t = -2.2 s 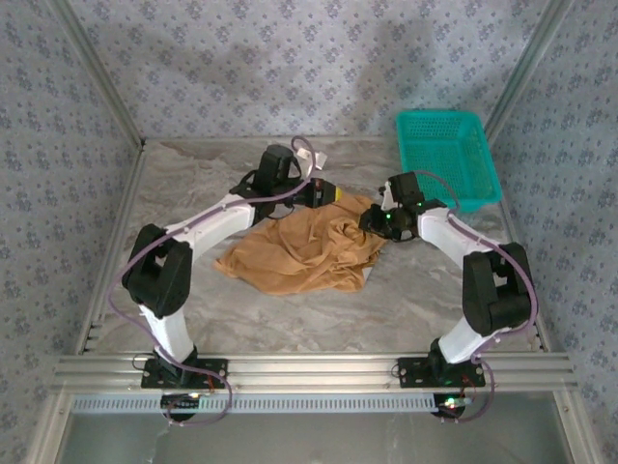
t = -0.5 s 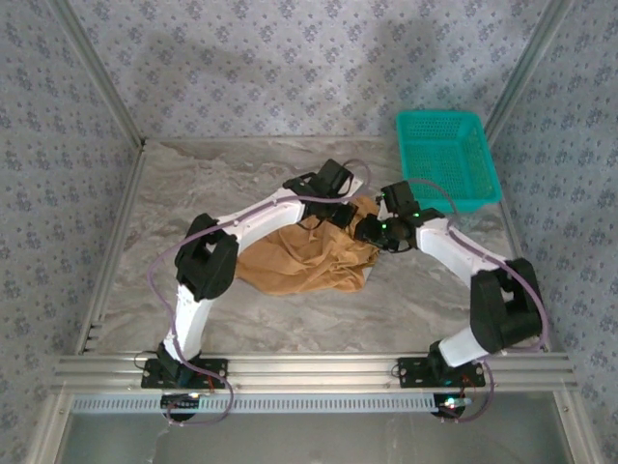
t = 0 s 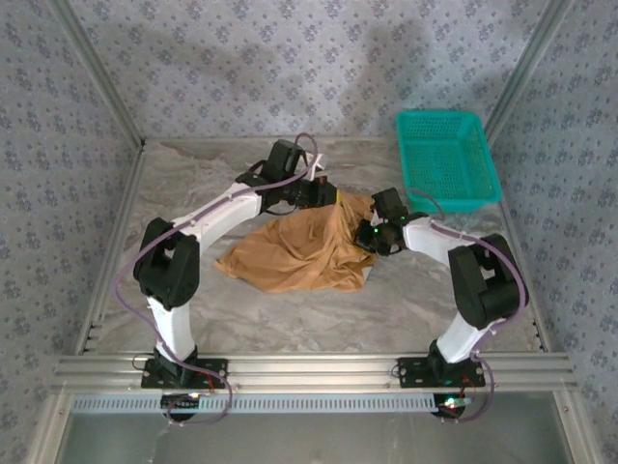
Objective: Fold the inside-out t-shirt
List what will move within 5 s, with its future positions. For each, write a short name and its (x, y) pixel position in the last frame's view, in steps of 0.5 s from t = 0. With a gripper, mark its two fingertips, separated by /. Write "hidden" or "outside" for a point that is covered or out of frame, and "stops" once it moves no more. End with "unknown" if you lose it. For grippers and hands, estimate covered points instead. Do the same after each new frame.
robot's left gripper: (339, 199)/(339, 199) (338, 209)/(338, 209) (337, 208)/(337, 208) (340, 200)/(340, 200) (351, 209)/(351, 209) (351, 209)/(351, 209) (344, 212)/(344, 212) (338, 211)/(338, 211) (363, 227)/(363, 227) (361, 217)/(361, 217) (360, 218)/(360, 218)
robot's right gripper: (356, 243)/(356, 243) (351, 234)/(360, 237) (352, 219)/(353, 219) (366, 214)/(367, 214) (380, 244)/(381, 244) (352, 223)/(361, 227) (355, 218)/(357, 219) (367, 210)/(367, 210) (392, 248)/(392, 248) (374, 242)/(377, 243) (361, 234)/(374, 239)

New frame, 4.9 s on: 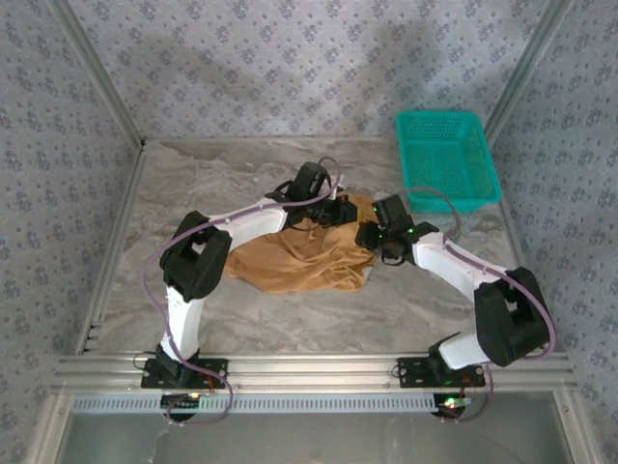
orange t-shirt: (308, 246) (308, 246) (309, 246) (311, 246) (311, 246) (317, 233) (315, 192) (303, 202) (295, 211) stops
robot's left gripper: (360, 218)/(360, 218) (359, 217)/(359, 217) (360, 199)/(360, 199) (296, 224)/(306, 222) (245, 270)/(262, 268) (248, 263)/(248, 263) (208, 151)/(208, 151) (233, 256)/(245, 254) (303, 230)/(320, 245) (342, 203)/(355, 219) (351, 206)/(363, 222)
robot's right gripper: (362, 238)/(375, 244) (375, 229)/(375, 229) (371, 216)/(371, 216) (394, 224)/(394, 224) (393, 221)/(393, 221) (394, 205)/(394, 205) (421, 136)/(421, 136) (377, 233)/(377, 234) (376, 228)/(376, 228) (379, 225)/(380, 225) (380, 224)/(380, 224)

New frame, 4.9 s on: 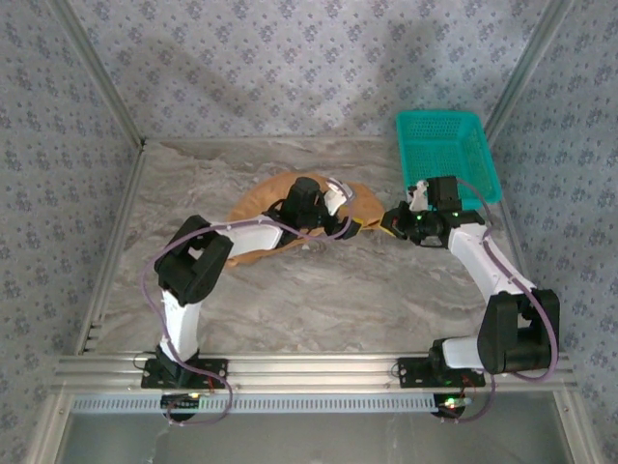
robot's left gripper: (349, 206)/(362, 222) (352, 209)/(365, 229) (361, 215)/(361, 215) (367, 196)/(367, 196) (360, 208)/(360, 208) (359, 206)/(359, 206) (355, 204)/(355, 204) (352, 208)/(352, 208) (350, 199)/(350, 199) (346, 204)/(351, 203) (263, 211)/(294, 212)
robot's right gripper: (380, 224)/(380, 224) (381, 224)/(381, 224) (381, 224)/(381, 224) (391, 231)/(391, 231) (384, 229)/(392, 233) (359, 227)/(365, 229) (354, 218)/(371, 221) (356, 219)/(356, 219) (361, 225)/(361, 225) (367, 251)/(373, 252) (362, 236)/(381, 241)

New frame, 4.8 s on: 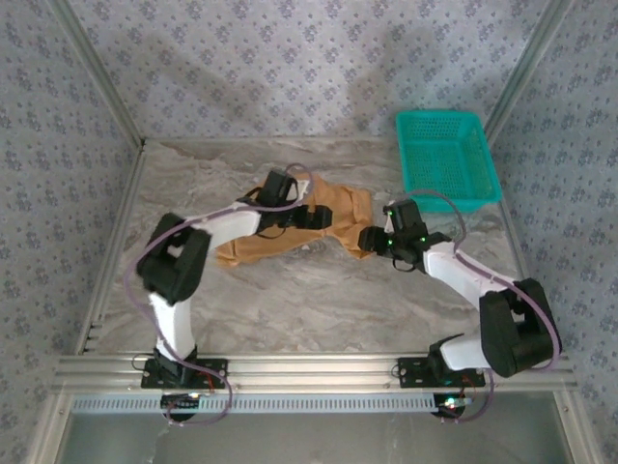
orange t-shirt: (295, 215) (295, 215) (298, 212) (301, 198) (288, 200) (296, 218) (303, 227) (303, 227) (303, 226) (299, 228) (296, 225)
robot's left gripper: (306, 219)/(330, 219) (219, 251)/(247, 245) (233, 251)/(241, 249) (217, 202)/(217, 202) (165, 156)/(165, 156) (215, 170)/(218, 169) (205, 223)/(229, 215) (229, 273)/(251, 264) (229, 250)/(229, 250) (187, 219)/(187, 219) (196, 194)/(216, 186)
robot's right gripper: (363, 240)/(380, 244) (364, 237)/(383, 245) (362, 235)/(367, 238) (381, 178)/(381, 178) (421, 149)/(421, 149) (384, 147)/(384, 148) (360, 187)/(379, 196) (350, 256)/(369, 263) (339, 265)/(339, 265) (368, 250)/(368, 250) (360, 232)/(364, 233)

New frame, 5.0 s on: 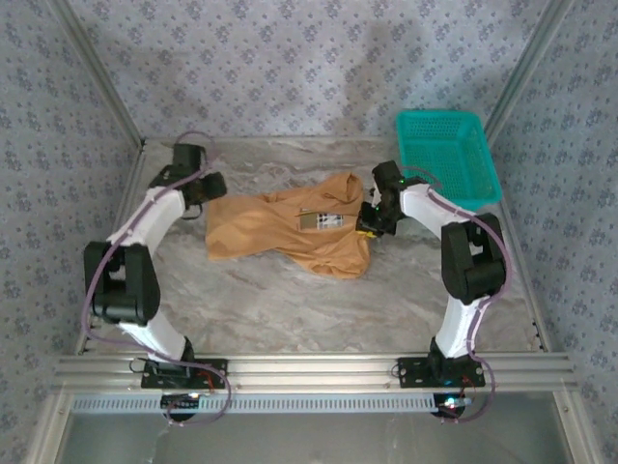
robot's left gripper: (197, 193)/(218, 186) (311, 250)/(325, 265) (325, 255)/(328, 260) (324, 250)/(324, 250) (322, 241)/(322, 241) (326, 262)/(326, 262) (328, 228)/(328, 228) (334, 234)/(334, 234) (333, 233)/(333, 233) (330, 232)/(330, 232) (335, 223)/(335, 223)
robot's right gripper: (360, 231)/(364, 233) (364, 233)/(380, 239) (361, 241)/(377, 247) (357, 258)/(372, 262) (346, 261)/(347, 261) (363, 254)/(363, 254) (371, 236)/(371, 236) (352, 241)/(363, 243) (339, 250)/(349, 251) (348, 236)/(348, 236) (372, 273)/(373, 273)

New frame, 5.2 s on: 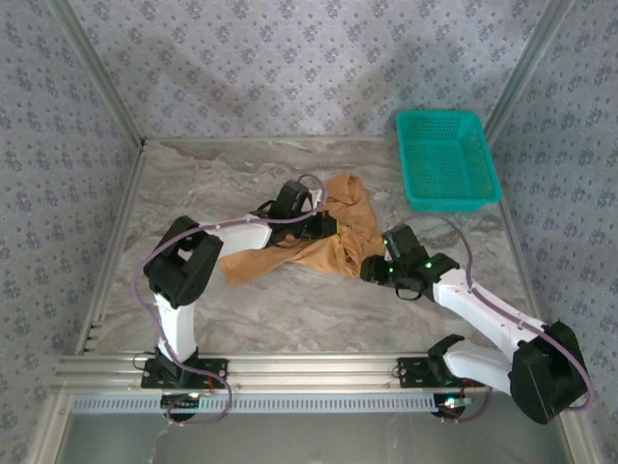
robot's left gripper: (338, 229)/(338, 229) (340, 232)/(340, 232) (337, 231)/(337, 231) (332, 227)/(332, 227) (337, 232)/(337, 232) (323, 221)/(323, 221) (332, 241)/(335, 241) (341, 257)/(344, 259) (338, 251)/(349, 260) (345, 255)/(345, 255) (350, 236)/(350, 236)
robot's right gripper: (365, 271)/(381, 274) (350, 253)/(362, 254) (357, 246)/(357, 246) (392, 257)/(392, 257) (347, 244)/(364, 247) (379, 249)/(379, 249) (370, 273)/(370, 273) (370, 264)/(370, 264) (370, 264)/(370, 264) (371, 265)/(371, 265) (375, 262)/(375, 262)

